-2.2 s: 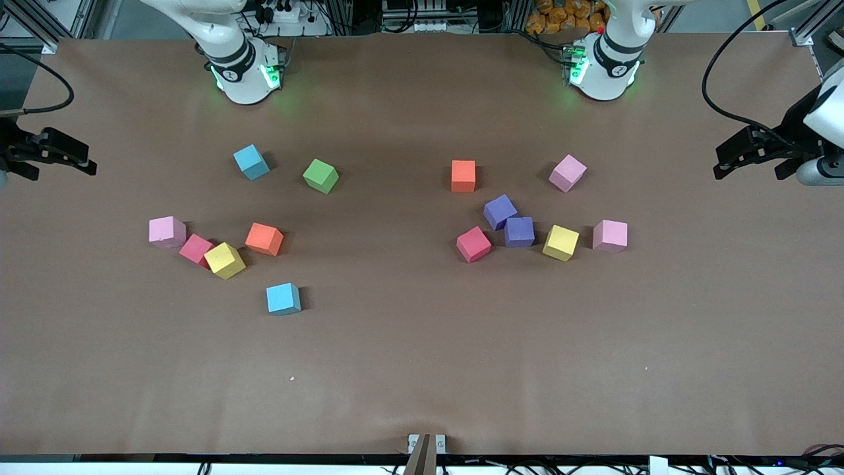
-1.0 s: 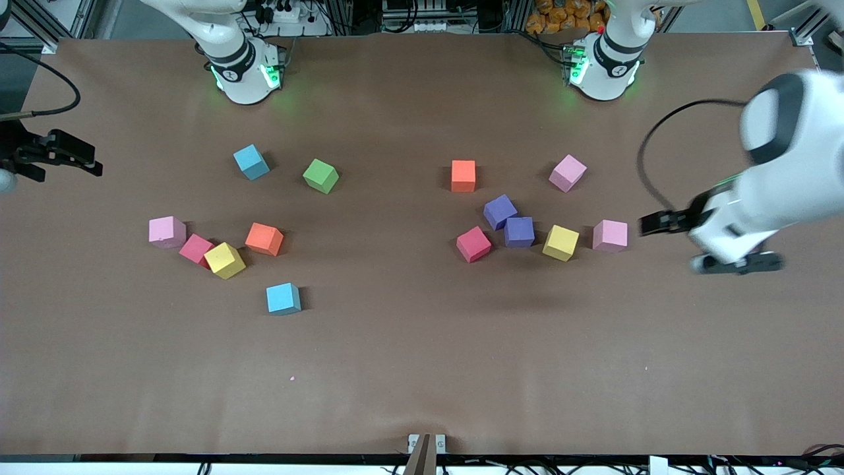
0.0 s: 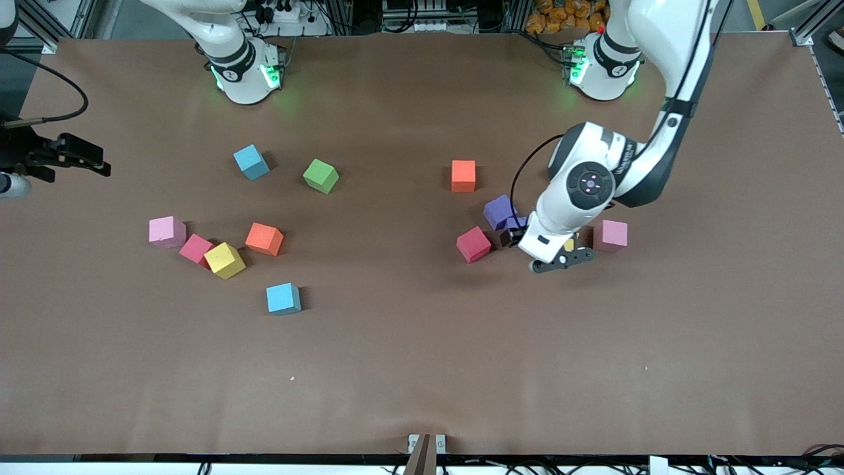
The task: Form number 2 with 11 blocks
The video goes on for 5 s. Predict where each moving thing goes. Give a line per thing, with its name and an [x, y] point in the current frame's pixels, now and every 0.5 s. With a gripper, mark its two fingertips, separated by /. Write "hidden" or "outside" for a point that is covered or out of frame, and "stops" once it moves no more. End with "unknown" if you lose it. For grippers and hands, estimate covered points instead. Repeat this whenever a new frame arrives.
purple block: [520, 232] hidden hidden hidden hidden hidden hidden hidden [390, 142] hidden hidden
robot's left gripper: [511, 244]/[546, 235] [509, 237]/[543, 229] [505, 237]/[539, 230] [501, 236]/[534, 229] [507, 241]/[529, 237] [481, 226]/[503, 221] [415, 168]/[437, 165] [383, 143]/[403, 142] [379, 140]/[399, 139] [380, 149]/[400, 147] [382, 158]/[402, 157]
robot's right gripper: [58, 178]/[109, 172] [74, 185]/[125, 177] [101, 215]/[149, 207] [162, 237]/[204, 228] [201, 231]/[240, 221] [235, 213]/[271, 199] [263, 200]/[294, 180] [274, 196]/[299, 171] [262, 202]/[286, 176] stops

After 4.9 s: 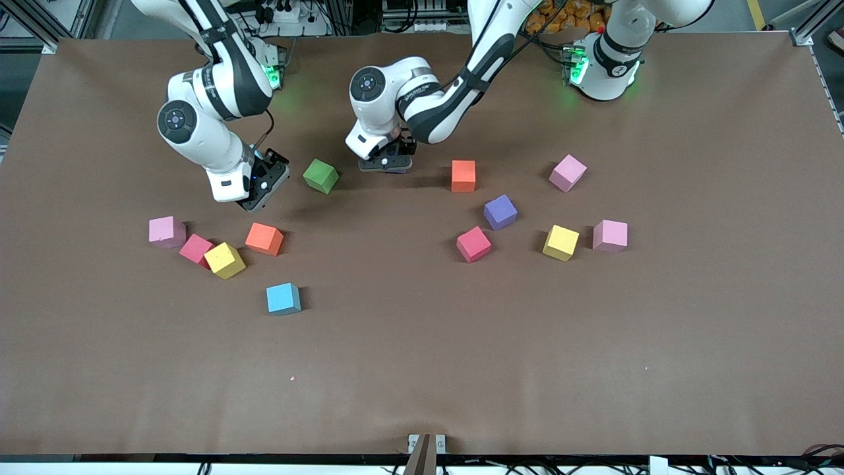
orange block: [264, 239] [264, 239] [268, 240] [276, 239] [276, 252] [277, 252] [277, 252] [277, 252] [277, 252] [286, 245] [313, 218]
robot's left gripper: [382, 159]/[402, 157] [383, 159]/[403, 158] [369, 156]/[402, 154] [408, 180]/[442, 176] [439, 172]/[471, 173] [449, 171]/[481, 171] [450, 174]/[483, 175] [446, 170]/[478, 172] [449, 171]/[476, 172] [445, 167]/[464, 162] [433, 162]/[447, 149]
robot's right gripper: [262, 203]/[285, 176] [246, 227]/[268, 200] [249, 250]/[267, 222] [256, 252]/[273, 222] [257, 251]/[273, 221] [265, 271]/[276, 238] [270, 271]/[278, 239] [265, 271]/[272, 237] [273, 267]/[278, 234] [278, 260]/[281, 239] [290, 237]/[294, 216]

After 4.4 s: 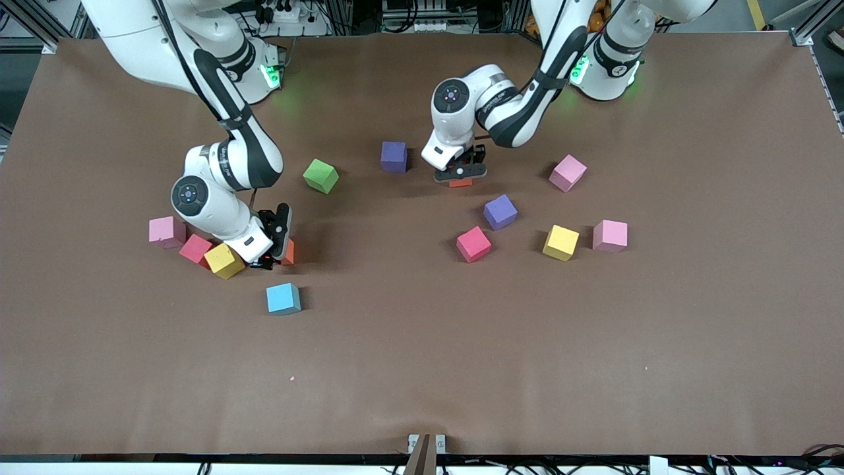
orange block: [278, 252] [306, 225] [334, 198] [354, 173] [359, 167] [364, 162] stops
orange block: [460, 173] [452, 172] [445, 171] [450, 181] [457, 188] [464, 194] [467, 197] [468, 197] [470, 197] [474, 201] [476, 201]
robot's left gripper: [448, 170]/[467, 167] [435, 161]/[451, 151] [429, 168]/[439, 151] [449, 195]/[453, 176] [460, 205]/[463, 185] [460, 204]/[463, 184] [460, 204]/[463, 184] [460, 203]/[463, 182] [463, 202]/[465, 182] [466, 208]/[468, 187] [467, 208]/[469, 188]
robot's right gripper: [277, 263]/[281, 236] [281, 246]/[285, 225] [327, 209]/[330, 188] [356, 176]/[358, 156] [366, 164]/[368, 145] [367, 166]/[368, 149] [366, 166]/[367, 149] [365, 165]/[366, 148] [366, 166]/[367, 149] [367, 167]/[368, 151] [367, 170]/[369, 143]

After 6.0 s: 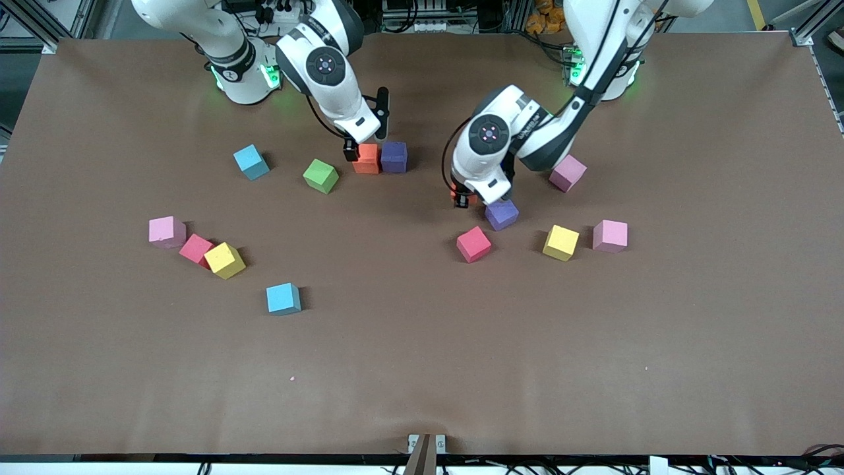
orange block: [466, 193] [443, 178] [423, 160] [419, 158] stops
green block: [320, 175] [320, 175] [320, 175] [320, 175] [320, 176] [320, 178] [320, 180] [319, 180] [318, 184] [333, 182] [366, 179]
robot's left gripper: [457, 200]/[459, 179] [435, 186]/[435, 166] [417, 170]/[416, 151] [413, 168]/[413, 149] [409, 169]/[408, 150] [407, 171]/[406, 153] [406, 171]/[405, 150] [406, 172]/[405, 142] [419, 177]/[418, 145] [472, 243]/[462, 209] [486, 271]/[470, 239]
robot's right gripper: [356, 155]/[358, 123] [332, 167]/[339, 134] [308, 179]/[328, 152] [304, 189]/[320, 162] [305, 189]/[321, 162] [308, 190]/[323, 164] [312, 186]/[320, 171] [310, 184]/[318, 169] [307, 188]/[315, 173] [319, 186]/[331, 171] [363, 170]/[380, 161]

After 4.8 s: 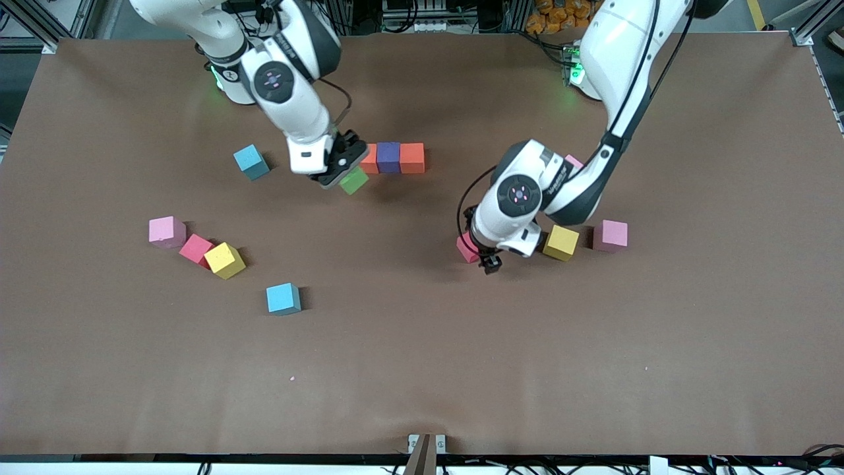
green block: [351, 178] [382, 181] [413, 183] stops
robot's left gripper: [482, 265]/[469, 232] [483, 269]/[467, 237] [485, 257]/[467, 227] [482, 250]/[465, 221] [481, 248]/[468, 227] [480, 248]/[468, 229] [482, 256]/[474, 235] [472, 263]/[473, 242] [461, 259]/[473, 240] [459, 256]/[476, 243] [457, 253]/[477, 242]
robot's right gripper: [340, 178]/[355, 165] [384, 170]/[402, 164] [402, 179]/[420, 177] [402, 178]/[420, 177] [401, 179]/[419, 178] [403, 180]/[421, 179] [403, 180]/[421, 179] [402, 179]/[420, 178] [402, 179]/[419, 177] stops

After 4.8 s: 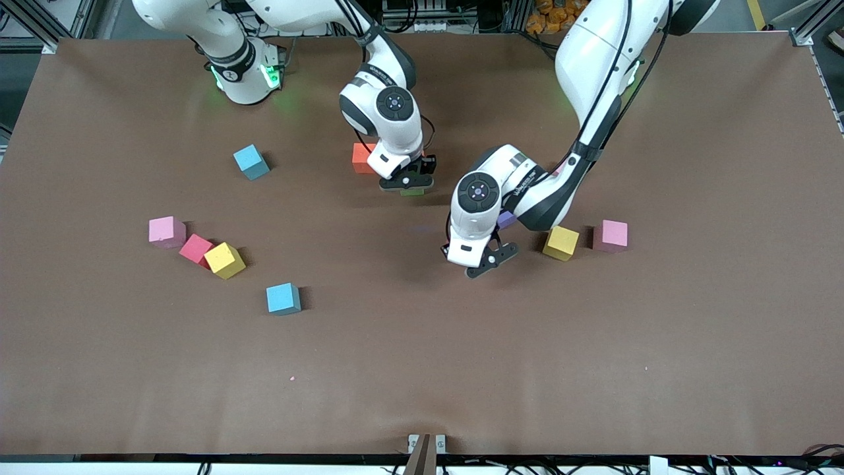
robot's left gripper: [458, 255]/[477, 244] [449, 247]/[470, 238] [446, 245]/[468, 239] [429, 238]/[451, 233] [414, 228]/[436, 225] [409, 223]/[431, 221] [405, 216]/[426, 214] [404, 214]/[425, 213] [402, 214]/[423, 212] [392, 215]/[425, 213] [411, 233]/[446, 224]
robot's right gripper: [400, 178]/[421, 177] [394, 176]/[426, 174] [394, 162]/[428, 160] [372, 155]/[410, 150] [326, 141]/[366, 132] [232, 167]/[274, 162] [166, 210]/[212, 209] [95, 237]/[145, 241] [79, 240]/[129, 242] [74, 237]/[125, 238] [77, 232]/[128, 233]

